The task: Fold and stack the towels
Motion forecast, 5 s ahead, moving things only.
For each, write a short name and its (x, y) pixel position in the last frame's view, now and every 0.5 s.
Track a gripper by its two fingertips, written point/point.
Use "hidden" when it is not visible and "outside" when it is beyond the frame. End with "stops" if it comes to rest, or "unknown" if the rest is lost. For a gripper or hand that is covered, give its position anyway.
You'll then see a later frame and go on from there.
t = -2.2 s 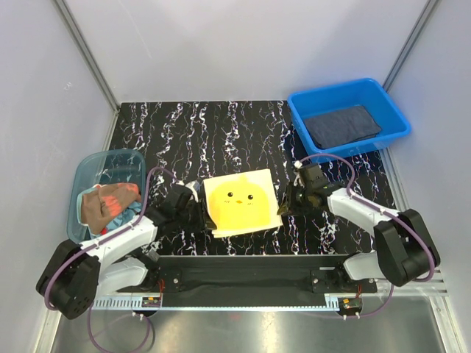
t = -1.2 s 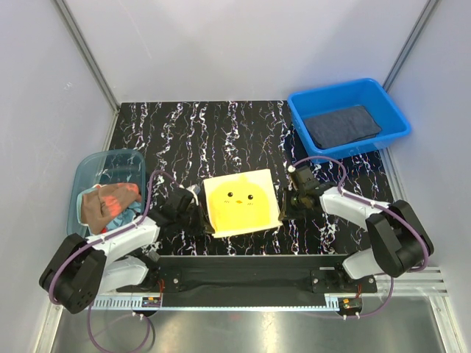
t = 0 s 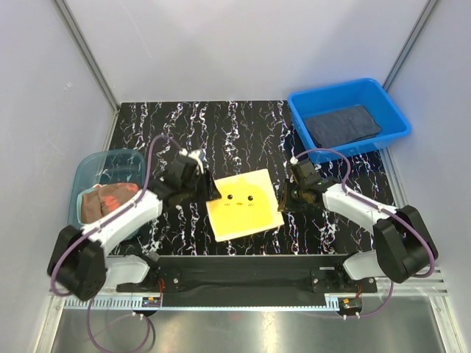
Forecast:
yellow chick towel: (243, 204) (242, 207) (241, 208) (241, 208) (241, 208) (240, 207) (239, 202) (242, 191) (247, 183) stops
robot's left gripper: (211, 198)/(220, 196) (201, 184)/(209, 183) (206, 168)/(213, 170) (204, 180)/(211, 182) (203, 177)/(210, 180) (202, 177)/(208, 180) (207, 174)/(207, 174) (204, 161)/(204, 161) (204, 161)/(204, 161) (215, 154)/(218, 156) (212, 149)/(218, 153)
robot's right gripper: (279, 210)/(282, 210) (268, 226)/(271, 227) (251, 173)/(260, 170) (261, 179)/(267, 174) (267, 180)/(271, 177) (267, 179)/(269, 176) (268, 173)/(268, 173) (270, 155)/(270, 155) (276, 155)/(276, 155) stops

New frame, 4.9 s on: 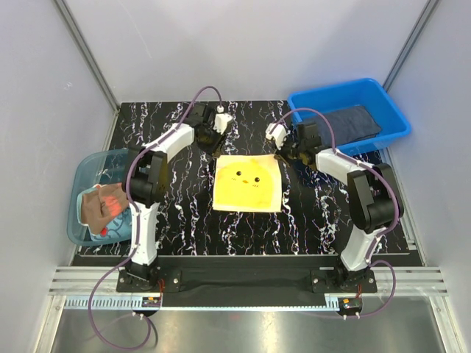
yellow chick towel: (248, 183) (247, 182) (247, 182) (247, 181) (247, 180) (244, 175) (240, 181) (238, 184) stops
robot's left gripper: (213, 151)/(219, 156) (215, 148)/(221, 154) (213, 152)/(219, 158) (214, 155)/(218, 159) (215, 157)/(215, 157) (213, 152)/(213, 152) (207, 163)/(207, 163) (204, 182)/(204, 182) (199, 182)/(206, 187) (208, 185)/(215, 186) (202, 177)/(212, 177)
robot's right gripper: (275, 157)/(275, 157) (275, 153)/(275, 153) (275, 153)/(275, 153) (275, 151)/(275, 151) (277, 150)/(277, 150) (280, 150)/(280, 150) (276, 166)/(276, 166) (272, 188)/(272, 188) (270, 194)/(274, 187) (262, 188)/(265, 187) (266, 186)/(278, 187)

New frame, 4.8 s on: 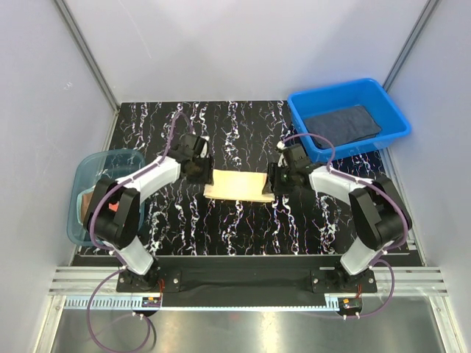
yellow chick towel: (238, 185) (238, 185) (237, 188) (235, 190) (240, 186) (264, 162) (296, 135) (319, 121) (330, 123) (334, 127) (334, 128)
robot's left gripper: (202, 183)/(212, 183) (200, 189)/(207, 188) (198, 194)/(205, 192) (196, 197)/(203, 195) (176, 162)/(187, 160) (174, 167)/(186, 166) (182, 169)/(194, 168) (190, 170)/(202, 170) (193, 172)/(205, 172) (188, 170)/(200, 169) (138, 158)/(154, 152)
robot's right gripper: (264, 192)/(274, 193) (267, 187)/(277, 189) (263, 188)/(270, 189) (264, 192)/(264, 192) (266, 180)/(266, 180) (282, 146)/(282, 146) (318, 115)/(318, 115) (351, 109)/(351, 109) (352, 113)/(352, 113) (350, 111)/(372, 109) (306, 83)/(330, 80)

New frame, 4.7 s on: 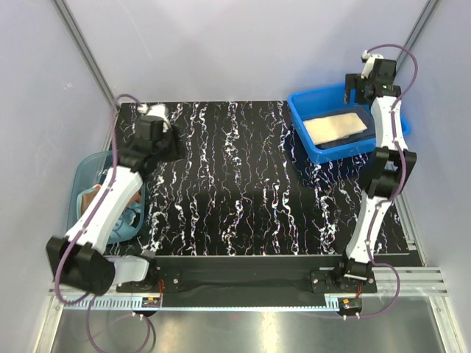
brown and orange bear towel: (106, 205) (109, 204) (111, 202) (114, 192) (133, 158) (187, 146) (213, 179) (236, 207) stops
robot's left gripper: (169, 152)/(184, 149) (117, 191)/(132, 183) (119, 205)/(128, 198) (119, 179)/(119, 179) (120, 118)/(120, 118) (217, 160)/(218, 160) (197, 196)/(210, 194) (188, 209)/(196, 205) (199, 208)/(206, 205) (193, 210)/(201, 207) (193, 210)/(201, 207)
robot's right gripper: (346, 99)/(368, 98) (281, 106)/(301, 104) (267, 129)/(286, 127) (267, 128)/(286, 125) (268, 130)/(286, 127) (273, 131)/(293, 130) (251, 163)/(269, 160) (221, 168)/(228, 164) (220, 169)/(225, 165) (227, 170)/(227, 170) (237, 169)/(237, 169)

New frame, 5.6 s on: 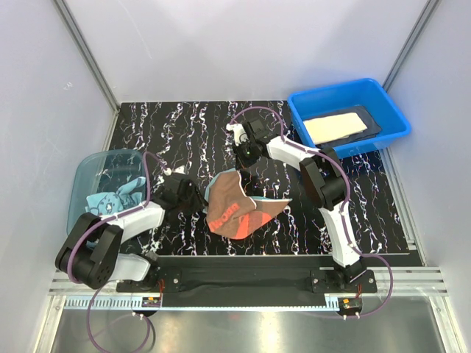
brown and orange bear towel: (238, 207) (238, 207) (237, 202) (237, 196) (238, 154) (220, 182) (199, 223) (202, 233) (202, 233) (202, 232) (205, 221)
robot's left gripper: (202, 207)/(207, 205) (202, 209)/(207, 207) (204, 209)/(205, 209) (204, 194)/(204, 194) (184, 126)/(184, 126) (190, 151)/(190, 151) (215, 157)/(215, 157) (209, 179)/(209, 179) (200, 181)/(200, 181) (199, 182)/(199, 182) (197, 162)/(197, 162)
robot's right gripper: (237, 169)/(237, 169) (238, 169)/(238, 169) (239, 171)/(239, 171) (244, 160)/(244, 160) (271, 101)/(271, 101) (304, 141)/(304, 141) (260, 154)/(265, 150) (245, 191)/(249, 190) (231, 217)/(239, 217) (228, 221)/(233, 221) (242, 193)/(242, 193)

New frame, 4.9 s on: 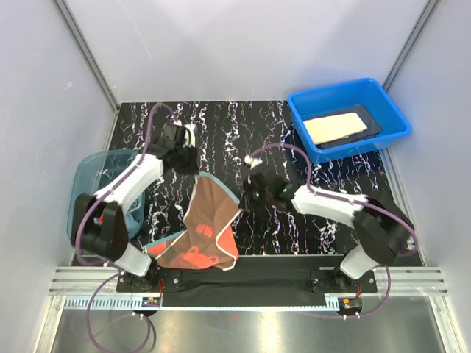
brown and orange bear towel: (203, 228) (220, 193) (248, 190) (240, 211) (231, 195) (239, 175) (240, 174) (241, 182) (242, 186) stops
robot's left gripper: (198, 172)/(198, 172) (190, 142)/(190, 142) (198, 158)/(198, 158) (182, 153)/(182, 153) (201, 115)/(201, 115) (203, 111)/(203, 111) (206, 129)/(206, 129) (210, 157)/(210, 157) (209, 172)/(209, 172) (209, 187)/(209, 187) (206, 195)/(210, 198)
robot's right gripper: (240, 206)/(240, 206) (279, 155)/(279, 155) (298, 180)/(298, 180) (308, 175)/(308, 175) (275, 119)/(275, 119) (265, 106)/(265, 106) (270, 130)/(270, 130) (276, 153)/(276, 153) (276, 173)/(276, 173) (276, 188)/(276, 188) (277, 195)/(282, 189)

